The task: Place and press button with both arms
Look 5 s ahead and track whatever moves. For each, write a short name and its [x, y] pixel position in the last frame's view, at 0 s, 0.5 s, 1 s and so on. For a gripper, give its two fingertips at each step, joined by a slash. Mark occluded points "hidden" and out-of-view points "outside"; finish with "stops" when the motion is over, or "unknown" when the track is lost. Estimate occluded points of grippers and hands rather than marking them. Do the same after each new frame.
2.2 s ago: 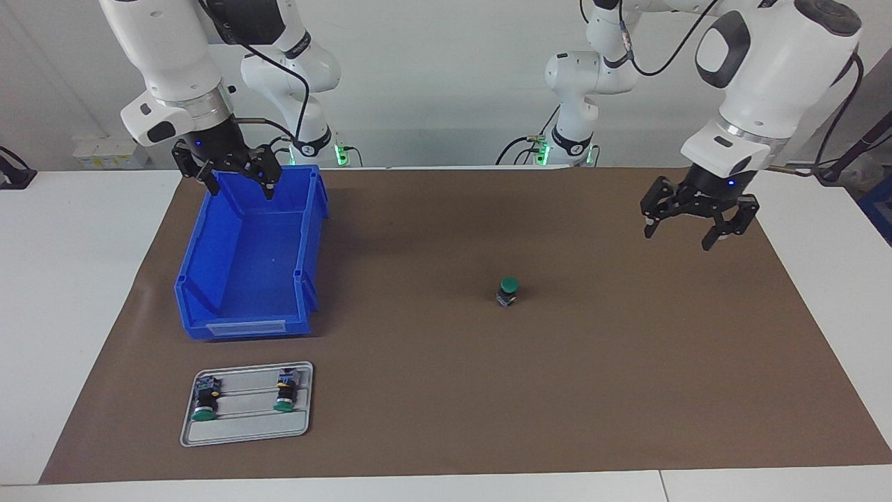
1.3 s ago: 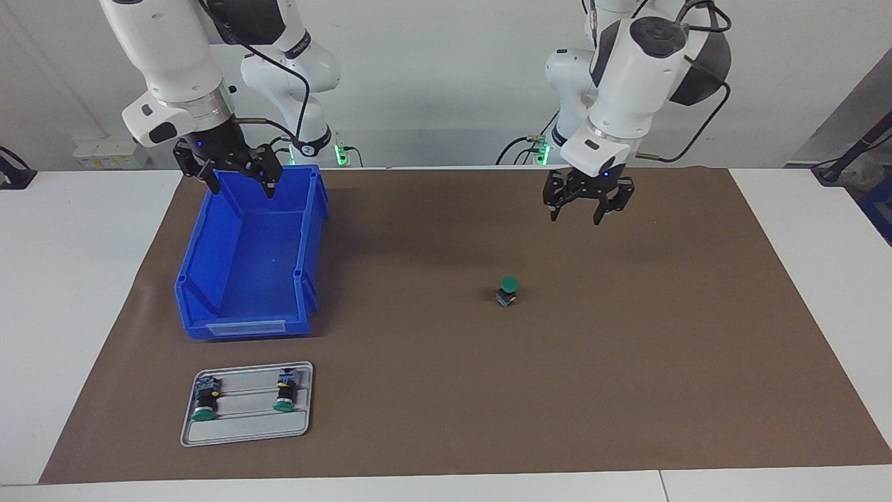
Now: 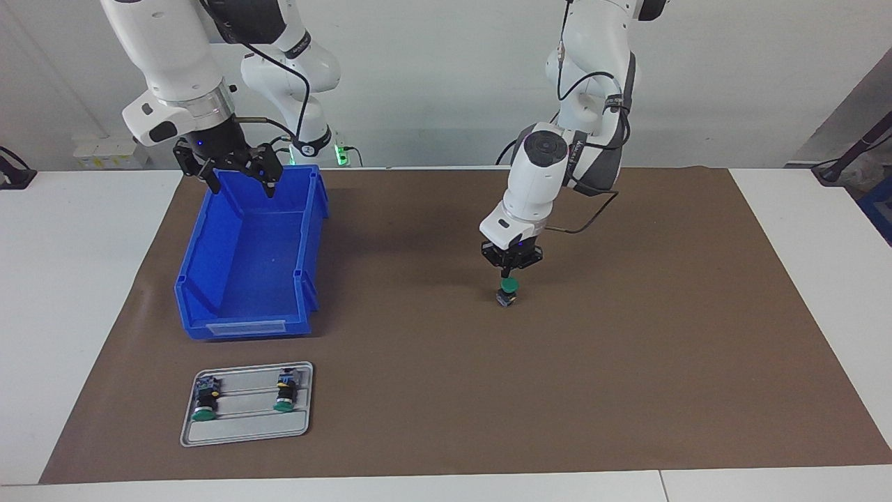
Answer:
robot's left gripper: [503, 275]/[503, 275] [493, 277]/[494, 277] [499, 276]/[500, 276] [505, 273]/[505, 273] [531, 268]/[541, 269] [600, 237]/[644, 237] [640, 191]/[685, 189] [646, 180]/[691, 178] [654, 194]/[700, 192] [660, 200]/[707, 200] [659, 200]/[705, 200]
robot's right gripper: [220, 190]/[270, 194] [220, 190]/[270, 194] [222, 190]/[272, 194] [225, 189]/[275, 194] [224, 192]/[274, 196] [231, 192]/[281, 196] [283, 200]/[329, 210] [383, 226]/[421, 243] [445, 254]/[477, 276] [480, 274]/[507, 298] [488, 275]/[515, 298]

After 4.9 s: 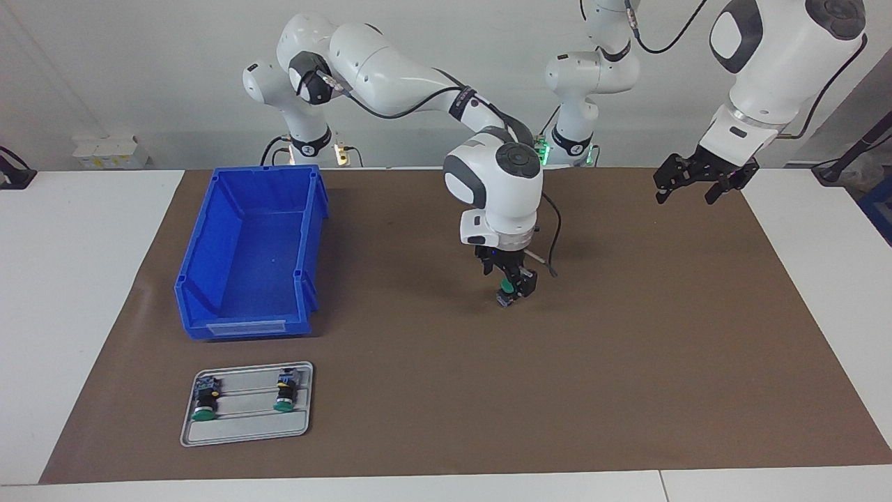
green push button: [507, 291] [507, 291] [507, 291] [507, 291] [507, 291] [502, 285] [457, 275] [371, 249] [293, 248] [252, 272] [250, 294]
robot's right gripper: [488, 275]/[514, 298] [491, 277]/[516, 299] [497, 283]/[519, 303] [498, 286]/[516, 302] [502, 290]/[512, 299] [498, 283]/[509, 292] [448, 272]/[461, 280] [361, 246]/[376, 251] [282, 247]/[299, 249] [245, 272]/[261, 272] [243, 296]/[259, 295]

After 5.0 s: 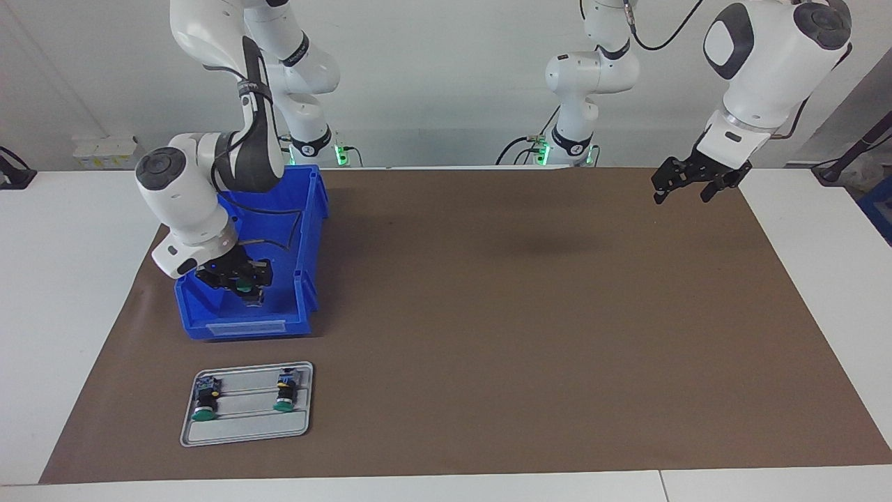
robot's right gripper: [242, 294]/[258, 293] [250, 306]/[265, 305] [239, 306]/[273, 304] [223, 276]/[266, 277] [215, 230]/[262, 232] [194, 202]/[244, 205] [199, 208]/[250, 210] [198, 207]/[249, 209] stops

